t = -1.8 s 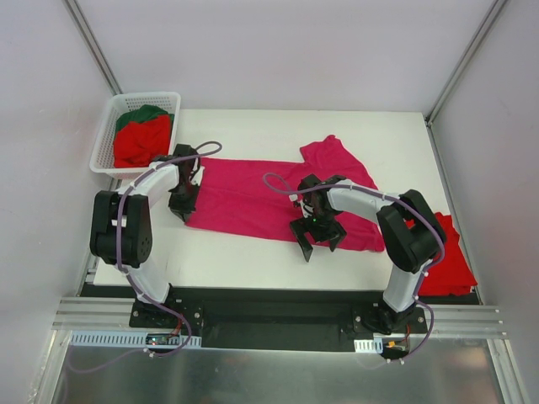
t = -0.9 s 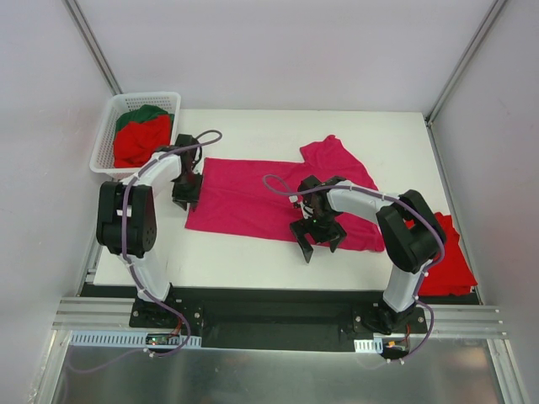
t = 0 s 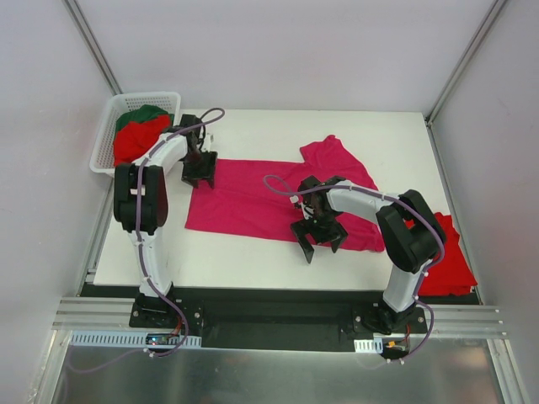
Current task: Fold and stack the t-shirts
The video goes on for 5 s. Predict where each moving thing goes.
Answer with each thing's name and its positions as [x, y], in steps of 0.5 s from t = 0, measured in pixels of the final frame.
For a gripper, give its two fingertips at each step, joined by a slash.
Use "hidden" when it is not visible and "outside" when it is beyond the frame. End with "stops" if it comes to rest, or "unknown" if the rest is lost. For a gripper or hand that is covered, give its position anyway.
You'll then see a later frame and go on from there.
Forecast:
robot's left gripper: [198, 187]/[212, 187] [195, 186]/[204, 186] [195, 187]/[204, 187] [200, 190]/[201, 190] [199, 193]/[202, 193] [196, 191]/[204, 191] [197, 189]/[202, 189] [198, 190]/[203, 190] [201, 191]/[202, 191] [198, 186]/[203, 186] [197, 186]/[203, 186]

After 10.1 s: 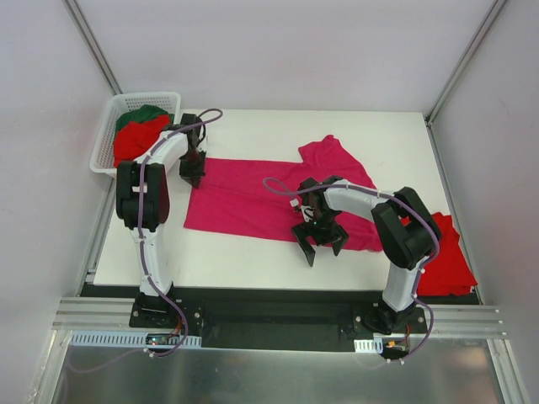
robot's left gripper: [197, 187]/[197, 187] [194, 191]/[195, 191] [190, 191]/[191, 191] [176, 182]/[204, 185] [217, 205]/[243, 206] [229, 212]/[252, 211] [221, 217]/[246, 219] [208, 216]/[234, 220] stops
robot's right gripper: [311, 265]/[335, 254] [311, 265]/[335, 255] [311, 265]/[335, 255] [312, 261]/[336, 250] [331, 210]/[358, 206] [328, 199]/[353, 196] [326, 187]/[352, 184] [324, 186]/[349, 184] [332, 189]/[345, 188] [340, 187]/[345, 187] [337, 186]/[342, 186]

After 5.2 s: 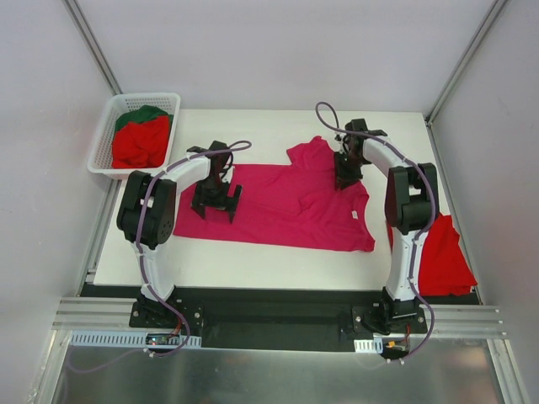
robot's left gripper: [205, 217]/[231, 222] [203, 217]/[229, 223] [202, 217]/[228, 223] [202, 217]/[228, 223] [201, 218]/[228, 224] [199, 218]/[226, 224] [197, 218]/[224, 224] [194, 194]/[222, 201] [197, 191]/[224, 197] [187, 195]/[213, 201] [174, 198]/[202, 199]
robot's right gripper: [336, 188]/[341, 188] [339, 185]/[339, 185] [346, 182]/[346, 182] [352, 175]/[352, 175] [351, 173]/[351, 173] [358, 165]/[358, 165] [343, 167]/[367, 171] [312, 192]/[336, 192] [310, 213]/[334, 211] [309, 216]/[333, 212] [308, 219]/[332, 215]

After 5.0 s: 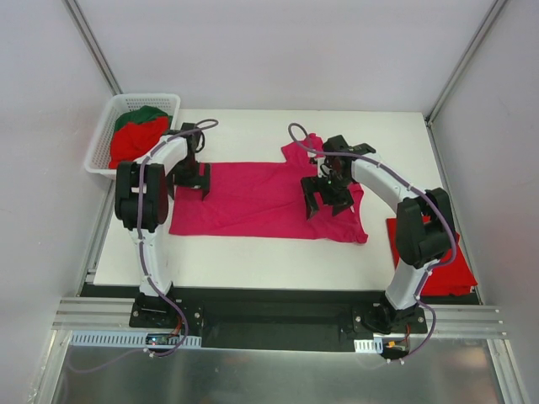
magenta t-shirt: [273, 198] [273, 198] [279, 199] [294, 200] stops
robot's left gripper: [174, 198]/[201, 200] [179, 183]/[208, 181] [178, 187]/[207, 186] [182, 190]/[210, 188] [185, 194]/[212, 192] [196, 199]/[213, 199] [198, 203]/[211, 203] [201, 204]/[207, 204] [204, 204]/[205, 204] [205, 197]/[206, 197] [200, 197]/[200, 197]
robot's right gripper: [308, 218]/[332, 215] [306, 214]/[330, 209] [322, 216]/[346, 211] [344, 218]/[370, 214] [346, 205]/[374, 199] [345, 196]/[373, 191] [344, 197]/[372, 193] [344, 201]/[373, 197] [344, 203]/[373, 199] stops

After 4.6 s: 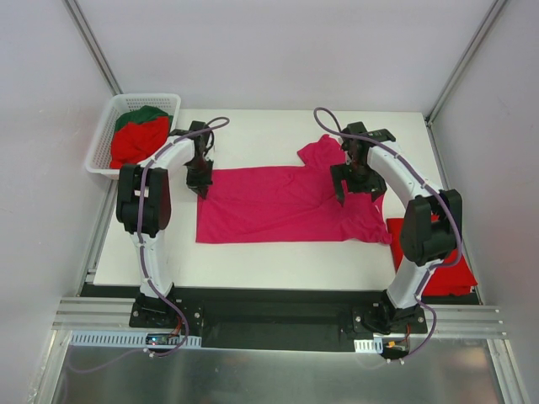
magenta t-shirt: [296, 200] [293, 200] [291, 199] [287, 199] [283, 198] [281, 198] [281, 198] [277, 199] [274, 216] [276, 227] [276, 229]
robot's left gripper: [205, 198]/[205, 198] [197, 196]/[198, 196] [191, 192]/[192, 192] [186, 190]/[186, 190] [184, 188]/[185, 188] [198, 179]/[226, 182] [235, 190]/[259, 189] [221, 197]/[246, 198] [216, 216]/[243, 218] [221, 244]/[248, 248] [212, 241]/[239, 247]
robot's right gripper: [344, 205]/[372, 200] [343, 206]/[371, 201] [342, 210]/[370, 205] [343, 211]/[370, 207] [343, 212]/[370, 207] [341, 202]/[369, 198] [321, 210]/[347, 209] [306, 217]/[330, 214] [312, 241]/[338, 236] [321, 252]/[347, 243] [320, 247]/[345, 238]

